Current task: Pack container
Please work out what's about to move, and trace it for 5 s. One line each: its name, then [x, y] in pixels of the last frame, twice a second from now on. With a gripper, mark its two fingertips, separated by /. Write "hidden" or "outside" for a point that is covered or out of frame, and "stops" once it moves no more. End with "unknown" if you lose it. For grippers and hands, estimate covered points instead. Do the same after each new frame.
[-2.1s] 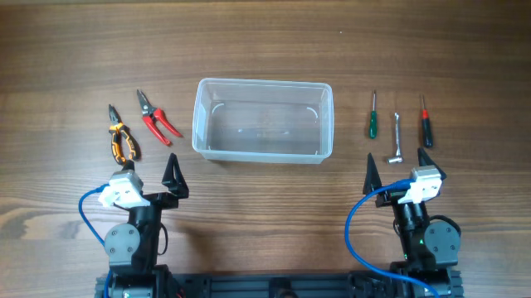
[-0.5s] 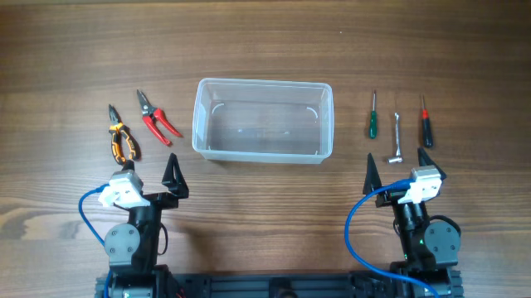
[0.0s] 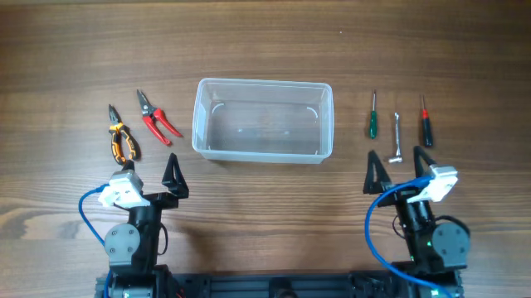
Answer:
robot's right gripper: [373, 151]/[414, 147] [361, 108]/[404, 105] [358, 116]/[394, 119] [369, 115]/[387, 118] [370, 118]/[380, 119] [368, 111]/[383, 112] [369, 113]/[382, 113] [369, 117]/[382, 117] [369, 124]/[383, 124] [369, 125]/[382, 125] [374, 127]/[379, 127]

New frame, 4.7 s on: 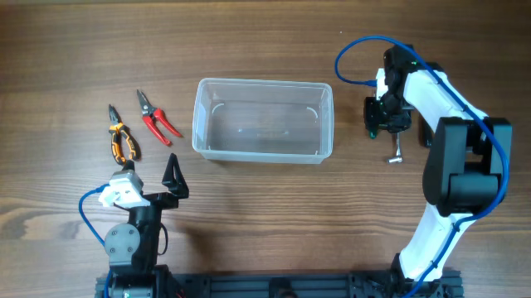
green-handled screwdriver: [373, 118] [377, 118] [388, 57] [292, 89] [261, 122] hidden hidden [266, 132] stops
robot's right gripper: [368, 127]/[382, 127] [374, 127]/[379, 127] [384, 65]/[389, 64] [293, 98]/[296, 93] [268, 128]/[269, 123] [270, 147]/[276, 132] [281, 88]/[293, 78] [399, 81]/[412, 80] [381, 136]/[393, 135] [381, 144]/[395, 143] [389, 125]/[401, 125]

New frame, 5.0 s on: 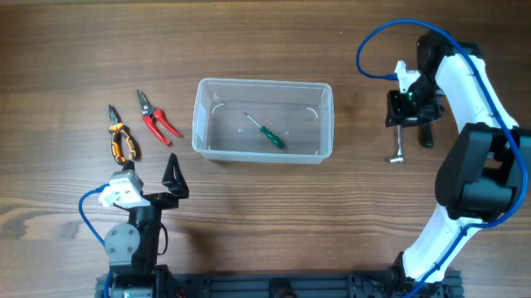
silver socket wrench: [398, 140] [398, 140] [398, 140] [353, 124] [309, 109] [264, 94] [262, 114] [262, 131] [261, 137] stops
robot's right gripper: [389, 125]/[401, 125] [395, 134]/[409, 134] [391, 148]/[404, 149] [398, 149]/[398, 149] [387, 59]/[387, 59] [273, 103]/[273, 103] [270, 134]/[270, 133] [267, 133]/[270, 126] [342, 66]/[355, 59] [428, 114]/[443, 114] [423, 130]/[438, 130]

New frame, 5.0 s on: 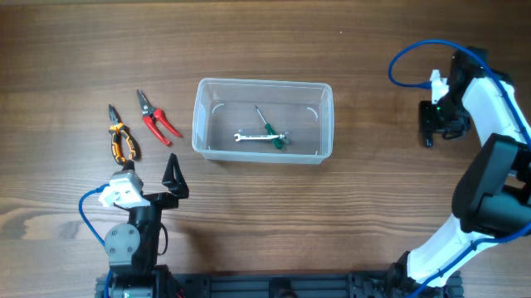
red and black screwdriver: [426, 124] [426, 124] [427, 124] [417, 118] [368, 87] [323, 68] [298, 94] [278, 116] [280, 121] [281, 126] [282, 127]
robot's right gripper: [423, 130]/[438, 130] [427, 133]/[440, 134] [423, 133]/[437, 133] [426, 136]/[429, 136] [413, 86]/[417, 85] [318, 89]/[321, 86] [294, 118]/[295, 114] [291, 130]/[292, 127] [282, 149]/[297, 122] [253, 129]/[270, 97] [410, 34]/[463, 36]

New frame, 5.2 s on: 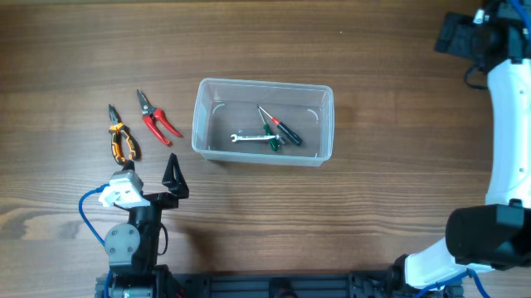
orange and black pliers: [122, 137] [122, 137] [122, 137] [122, 137] [122, 137] [122, 137] [122, 137] [122, 137] [122, 137] [122, 137] [117, 123]
robot's left gripper: [132, 161]/[172, 155] [132, 161]/[172, 155] [132, 161]/[172, 154] [116, 138]/[159, 127] [129, 112]/[167, 97] [104, 125]/[139, 105] [117, 145]/[132, 137] [120, 144]/[134, 136] [125, 148]/[139, 140] [131, 143]/[132, 142] [122, 130]/[124, 129]
robot's right gripper: [453, 35]/[506, 45] [464, 36]/[515, 49] stops

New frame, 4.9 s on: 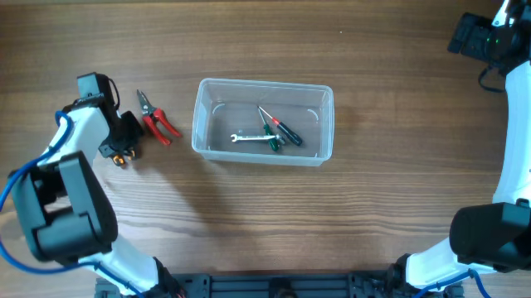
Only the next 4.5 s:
silver socket wrench: [258, 138] [258, 138] [258, 138] [258, 138] [258, 135] [258, 131] [254, 128] [250, 125] stops
orange and black pliers: [121, 137] [100, 66] [251, 79] [270, 118] [268, 120] [264, 121] [255, 116] [245, 112] stops
robot's left gripper: [130, 142]/[131, 142] [121, 81]/[122, 81] [245, 94]/[246, 95] [261, 129]/[261, 129] [259, 141]/[259, 142] [243, 113]/[256, 137] [219, 87]/[247, 113] [141, 94]/[186, 88] [135, 146]/[157, 127] [144, 140]/[156, 128]

